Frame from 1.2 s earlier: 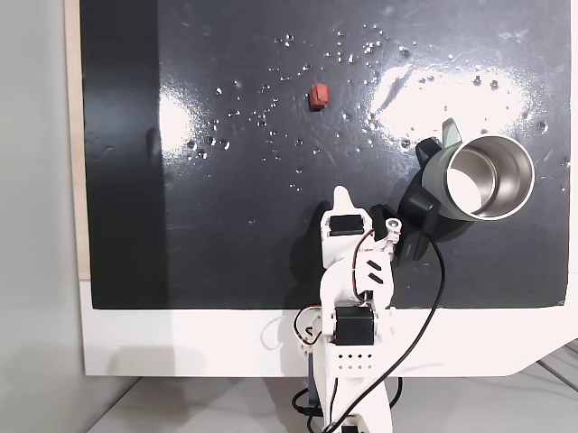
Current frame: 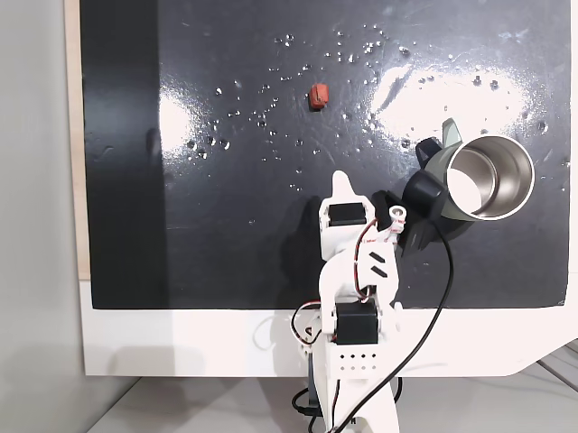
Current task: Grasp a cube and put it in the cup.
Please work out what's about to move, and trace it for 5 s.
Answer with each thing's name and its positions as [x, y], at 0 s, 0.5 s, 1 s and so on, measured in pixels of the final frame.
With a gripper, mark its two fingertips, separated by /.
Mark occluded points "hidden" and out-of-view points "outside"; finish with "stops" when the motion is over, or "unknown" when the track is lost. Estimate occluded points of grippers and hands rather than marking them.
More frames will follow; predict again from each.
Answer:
gripper: [342, 174]/[342, 174] [332, 139]/[332, 139] [325, 120]/[325, 120] [314, 110]/[314, 110] [305, 107]/[305, 107] [314, 104]/[315, 98] [316, 103]/[320, 77] [322, 101]/[327, 68] [324, 105]/[330, 73] [323, 106]/[329, 75] [318, 107]/[321, 83]

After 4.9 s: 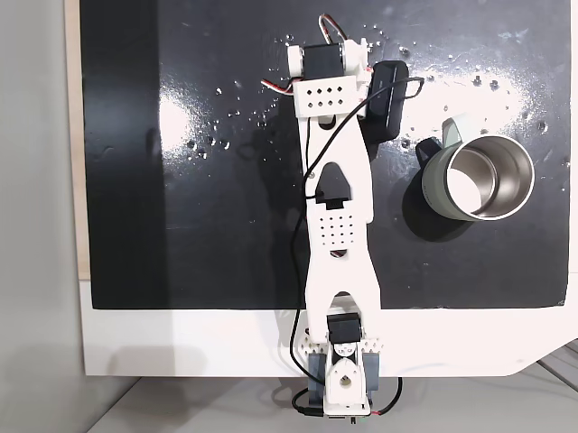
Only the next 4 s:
small red cube: hidden hidden hidden hidden [468, 78] [494, 139] [491, 189] [474, 189] [457, 189]
gripper: [318, 108]/[323, 81] [318, 107]/[320, 92] [322, 76]/[325, 58] [370, 62]/[378, 43] [479, 83]/[494, 66] [487, 148]/[501, 132] [497, 206]/[510, 192] [497, 213]/[509, 199] [494, 214]/[525, 183]

